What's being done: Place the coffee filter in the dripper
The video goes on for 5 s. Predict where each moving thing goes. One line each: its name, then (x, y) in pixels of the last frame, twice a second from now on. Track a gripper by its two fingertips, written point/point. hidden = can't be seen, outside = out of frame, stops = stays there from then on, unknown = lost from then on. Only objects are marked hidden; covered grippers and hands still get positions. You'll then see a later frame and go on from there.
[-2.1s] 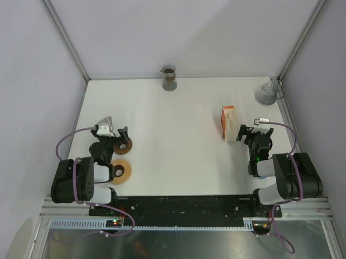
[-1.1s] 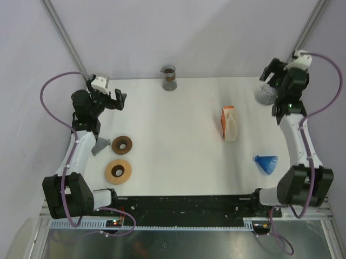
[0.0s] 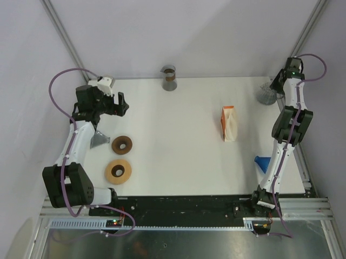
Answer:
glass coffee server: (268, 94) (268, 94) (257, 81) (220, 82) (191, 137) (190, 147) (188, 149) stops
dark wooden ring: (122, 145) (122, 145) (122, 145) (122, 145) (122, 145) (122, 145) (122, 145) (122, 145) (141, 138) (167, 132) (185, 147)
grey cone dripper: (99, 140) (103, 129) (104, 127) (102, 131) (100, 141) (100, 142) (99, 140) hidden hidden (97, 133) hidden
robot's left gripper: (113, 102)/(128, 106) (113, 102)/(128, 106) (114, 102)/(129, 107) (115, 101)/(130, 107) (117, 110)/(132, 117) (113, 127)/(126, 136) (111, 133)/(123, 142) (115, 139)/(122, 144) (121, 137)/(124, 139) (169, 123)/(170, 127) (185, 138)/(186, 142)
robot's right gripper: (273, 89)/(279, 92) (277, 93)/(277, 93) (278, 83)/(278, 83) (215, 70)/(216, 70) (200, 133)/(201, 133) (196, 144)/(196, 143) (191, 146)/(196, 145) (187, 142)/(196, 140) (191, 134)/(201, 132) (202, 128)/(214, 127) (221, 128)/(233, 129)

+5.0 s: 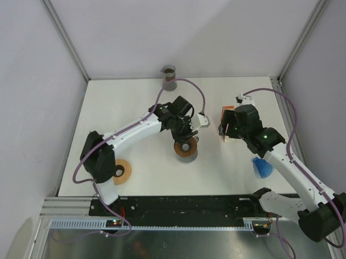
blue cone dripper: (262, 167) (263, 166) (264, 165) (264, 165) (263, 166) (260, 168) (251, 168) (247, 167) (250, 168) (254, 170) hidden
grey cone dripper: hidden (96, 140) (95, 133) (98, 130) hidden hidden hidden hidden hidden hidden hidden
robot's left gripper: (184, 138)/(185, 142) (184, 137)/(186, 141) (184, 135)/(187, 144) (184, 128)/(188, 142) (158, 122)/(165, 135) (151, 127)/(158, 139) stops
robot's right gripper: (219, 128)/(232, 129) (221, 130)/(234, 132) (222, 130)/(236, 132) (237, 126)/(257, 132) (267, 142)/(283, 154) (266, 146)/(277, 160) (257, 150)/(265, 160) (236, 147)/(251, 154) (232, 157)/(244, 143) (258, 175)/(261, 157) (264, 168)/(265, 156)

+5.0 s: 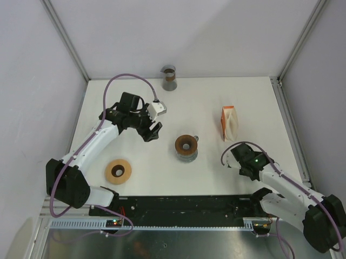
blue cone dripper: hidden hidden hidden (251, 165) (221, 148) (191, 133) (184, 135) (184, 136) (184, 139) (183, 141) (184, 142)
robot's left gripper: (151, 125)/(158, 137) (151, 125)/(158, 137) (150, 124)/(157, 137) (149, 123)/(156, 136) (142, 118)/(151, 129) (143, 111)/(154, 121) (144, 111)/(155, 122) (148, 116)/(157, 125) (167, 129)/(174, 137) (174, 135)/(178, 139) (176, 136)/(177, 137)
robot's right gripper: (264, 168)/(265, 156) (258, 158)/(260, 149) (258, 156)/(259, 152) (255, 156)/(255, 155) (227, 149)/(228, 148) (197, 130)/(197, 130) (191, 135)/(191, 135) (191, 135)/(191, 135) (190, 138)/(190, 138) (189, 140)/(189, 140) (190, 142)/(190, 141)

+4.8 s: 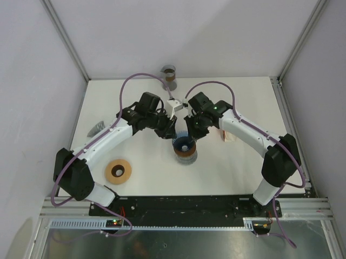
grey cone dripper: (97, 130) (96, 135) (96, 139) (96, 139) (95, 135) (96, 131) (97, 131) (97, 133) (98, 137) stops
robot's left gripper: (175, 136)/(177, 137) (177, 136)/(178, 137) (179, 138)/(179, 138) (179, 137)/(179, 137) (180, 138)/(181, 140) (179, 137)/(182, 140) (179, 131)/(185, 139) (173, 126)/(181, 137) (155, 114)/(164, 123) stops
robot's right gripper: (190, 141)/(190, 141) (191, 142)/(191, 142) (192, 143)/(192, 143) (191, 143)/(192, 143) (187, 143)/(193, 141) (185, 138)/(196, 134) (193, 132)/(207, 127) (224, 118)/(234, 117) (229, 115)/(235, 112) (230, 118)/(234, 115) (232, 119)/(235, 116)

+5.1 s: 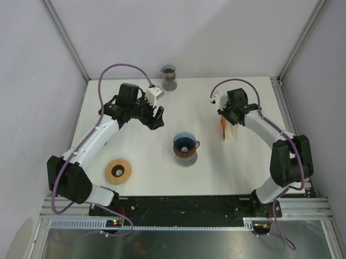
white paper coffee filter: (231, 126) (231, 126) (232, 125) (220, 121) (196, 131) (187, 128) (181, 127) (179, 120) (185, 119) (187, 129) (185, 135)
robot's left gripper: (154, 115)/(164, 124) (154, 115)/(164, 124) (154, 115)/(164, 124) (152, 108)/(163, 119) (172, 113)/(181, 128) (177, 111)/(187, 124) (182, 118)/(182, 118) (178, 112)/(178, 112) (171, 115)/(178, 119) (158, 109)/(173, 122) (157, 113)/(171, 125)
robot's right gripper: (231, 120)/(234, 117) (232, 119)/(232, 119) (238, 117)/(238, 117) (219, 109)/(219, 109) (198, 121)/(198, 121) (191, 119)/(191, 119) (189, 120)/(193, 119) (186, 122)/(191, 121) (197, 112)/(197, 112) (197, 129)/(197, 129) (192, 135)/(192, 135)

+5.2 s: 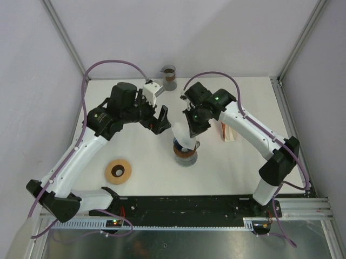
robot's left gripper: (156, 113)/(170, 125) (155, 113)/(169, 124) (152, 111)/(167, 122) (130, 111)/(146, 117) (128, 110)/(144, 116) (132, 110)/(147, 116) (139, 116)/(151, 122) (139, 116)/(152, 122) (139, 116)/(151, 122) (140, 104)/(154, 112) (163, 69)/(176, 80)
robot's right gripper: (191, 136)/(191, 136) (188, 138)/(192, 137) (187, 128)/(195, 124) (181, 137)/(181, 137) (183, 148)/(183, 148) (183, 148)/(183, 148) (182, 148)/(184, 147) (181, 145)/(184, 142) (181, 137)/(186, 133) (201, 113)/(221, 106) (216, 111)/(236, 108)

